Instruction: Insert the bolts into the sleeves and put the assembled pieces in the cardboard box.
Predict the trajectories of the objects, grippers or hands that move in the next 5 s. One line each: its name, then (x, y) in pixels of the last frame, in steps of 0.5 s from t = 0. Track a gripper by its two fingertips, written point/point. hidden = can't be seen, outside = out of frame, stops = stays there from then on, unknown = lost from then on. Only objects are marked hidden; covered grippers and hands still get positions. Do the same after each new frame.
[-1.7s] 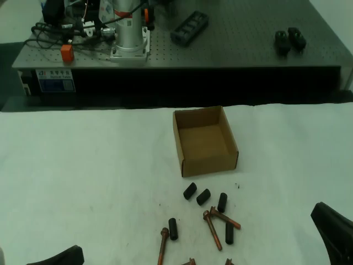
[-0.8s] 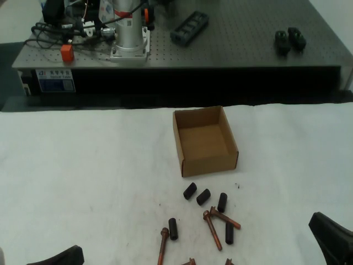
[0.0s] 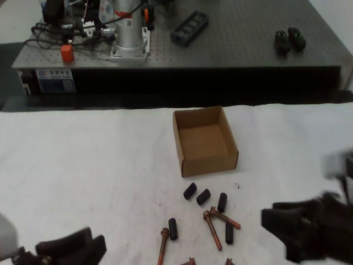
copper bolt: (229, 262) (229, 262) (229, 262) (236, 252) (272, 247) (283, 246) (276, 226) (267, 201) (245, 162) (221, 118) (213, 119)
black sleeve: (190, 191) (190, 191) (190, 191) (190, 191) (190, 191) (189, 190) (191, 169) (194, 143) (195, 152) (195, 170) (195, 176)
left gripper: (103, 243)/(88, 234) (117, 237)/(103, 229) (130, 232)/(117, 225) (136, 223)/(127, 216) (166, 188)/(154, 180) (190, 189)/(180, 182) (195, 171)/(186, 165) (197, 146)/(188, 140) (199, 161)/(191, 153) (201, 186)/(195, 175) (202, 192)/(196, 181)
right gripper: (264, 219)/(275, 208) (251, 236)/(263, 229) (239, 254)/(250, 250) (236, 260)/(246, 255) (268, 254)/(277, 245) (277, 252)/(287, 243) (270, 227)/(279, 219) (260, 196)/(268, 189) (240, 153)/(247, 147) (216, 108)/(224, 103) (209, 107)/(216, 102)

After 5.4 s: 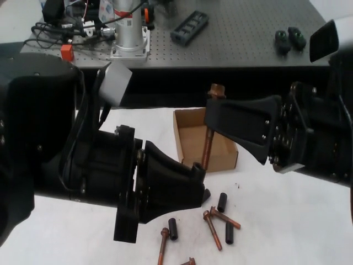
copper bolt: (211, 126) (204, 130) (207, 110) (198, 123) (190, 136) (193, 132) (195, 131) (192, 145) stops
copper bolt: (212, 230) (212, 230) (212, 230) (212, 230) (212, 230) (212, 230) (212, 230) (212, 230) (212, 230) (210, 231) (205, 234)
black sleeve: (196, 178) (194, 171) (197, 168) (194, 148) (192, 128) hidden hidden (193, 140) (193, 143) stops
black sleeve: (229, 233) (229, 233) (229, 233) (229, 233) (229, 233) (229, 233) (229, 233) (229, 233) (229, 233) (227, 235) (220, 241)
left gripper: (202, 195)/(196, 184) (200, 188)/(195, 177) (202, 184)/(197, 173) (200, 161)/(194, 151) (197, 139)/(191, 129) (199, 131)/(192, 125) (200, 127)/(192, 125) (197, 132)/(187, 130) (195, 99)/(180, 97) (176, 93)/(159, 94) (158, 148)/(143, 149)
right gripper: (207, 113)/(214, 108) (199, 119)/(206, 113) (204, 97)/(211, 92) (201, 109)/(208, 102) (199, 120)/(206, 113) (249, 149)/(255, 142) (288, 175)/(294, 168) (278, 188)/(284, 180) (234, 204)/(244, 185) (212, 220)/(224, 205) (206, 226)/(220, 212)

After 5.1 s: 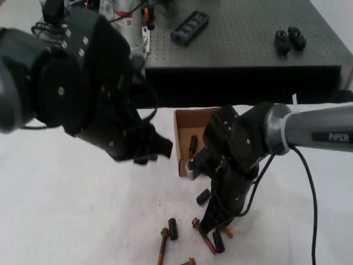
copper bolt: (221, 224) (255, 230) (289, 236) (302, 238) (281, 181) (249, 98) (234, 82) (225, 112) (207, 103) (197, 107) hidden
black sleeve: (204, 197) (204, 197) (204, 197) (204, 198) hidden (222, 128) (222, 131) (221, 133) (207, 103) hidden hidden
left gripper: (154, 158)/(140, 161) (179, 178)/(165, 174) (203, 198)/(190, 188) (207, 205)/(200, 194) (201, 180)/(195, 172) (216, 150)/(209, 141) (228, 143)/(221, 133) (227, 144)/(220, 134) (213, 111)/(205, 104) (202, 108)/(193, 104) (192, 112)/(182, 110)
right gripper: (205, 227)/(219, 214) (242, 230)/(254, 219) (280, 232)/(289, 225) (294, 232)/(303, 226) (274, 179)/(282, 173) (243, 96)/(251, 92) (228, 78)/(236, 74) (221, 99)/(229, 92) (254, 99)/(263, 91) (290, 152)/(298, 146) (272, 201)/(282, 194)

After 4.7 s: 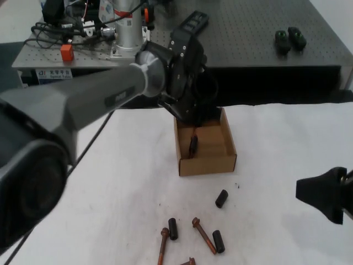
copper bolt: (196, 120) hidden hidden hidden hidden (223, 147) hidden hidden hidden hidden hidden
copper bolt: (204, 235) (204, 235) (204, 235) (204, 235) (262, 189) (304, 168) (320, 185) (337, 202) (338, 208) (331, 207) (295, 132)
black sleeve: (222, 199) hidden hidden hidden hidden (222, 199) (222, 199) (222, 199) (223, 196) (225, 192) (231, 152)
black sleeve: (218, 242) (218, 242) (218, 242) (218, 242) (223, 236) (225, 233) stops
left gripper: (200, 119)/(192, 117) (186, 107)/(175, 105) (173, 95)/(158, 92) (158, 103)/(139, 100) (185, 123)/(169, 120) (205, 145)/(191, 141) (213, 172)/(200, 165) (220, 199)/(208, 189) (224, 205)/(214, 195) (226, 198)/(219, 190) (235, 163)/(227, 153)
right gripper: (298, 190)/(305, 184) (255, 208)/(266, 201) (213, 225)/(228, 218) (194, 239)/(207, 231) (254, 187)/(265, 181) (297, 162)/(306, 156) (313, 177)/(322, 171) (329, 193)/(337, 187) (330, 197)/(338, 192) (321, 195)/(329, 190) (287, 119)/(296, 114)

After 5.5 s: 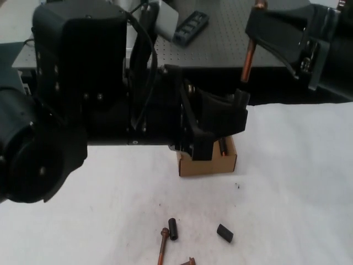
copper bolt: (253, 40) (249, 53) (244, 70) (208, 79) (204, 115) (202, 134) (202, 146) stops
black sleeve: (239, 104) (239, 103) (237, 99) (209, 67) hidden (202, 138) (203, 143) (203, 146) stops
left gripper: (244, 120)/(237, 109) (244, 119)/(237, 109) (242, 113)/(235, 103) (213, 81)/(205, 75) (208, 115)/(200, 113) (207, 132)/(198, 129) (203, 131)/(192, 128) (181, 121)/(167, 116) (169, 143)/(154, 137) (172, 186)/(155, 179) (174, 224)/(156, 216)
right gripper: (248, 23)/(257, 19) (244, 36)/(253, 31) (239, 53)/(249, 46) (274, 47)/(290, 39) (309, 150)/(316, 144) (305, 175)/(312, 169) (268, 213)/(282, 212) (229, 236)/(245, 232) (232, 234)/(243, 226) (253, 228)/(261, 219) (270, 223)/(276, 213)

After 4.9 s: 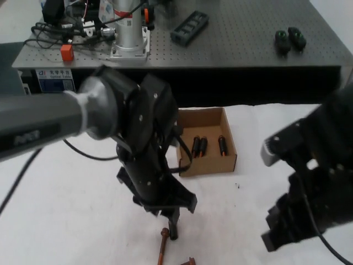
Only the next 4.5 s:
copper bolt: (163, 247) (163, 247) (169, 234) (197, 170) (216, 129) (218, 130) (218, 121) (221, 121) (244, 77) (263, 41)
black sleeve: hidden hidden hidden hidden (225, 178) (220, 178) (221, 167) (221, 152) (241, 109) (257, 75)
black sleeve: (173, 229) (174, 229) (176, 228) (179, 227) stops
left gripper: (175, 221)/(156, 213) (172, 235)/(158, 230) (175, 232)/(167, 229) (203, 162)/(197, 157) (222, 117)/(217, 110) (224, 117)/(220, 110) (223, 107)/(218, 100) (227, 107)/(222, 100) (229, 100)/(219, 91) (230, 94)/(217, 83)
right gripper: (269, 222)/(275, 213) (273, 223)/(279, 213) (271, 222)/(276, 212) (246, 219)/(252, 211) (220, 185)/(225, 178) (215, 185)/(220, 177) (216, 172)/(221, 165) (215, 158)/(220, 152) (234, 116)/(241, 109) (250, 81)/(258, 74)

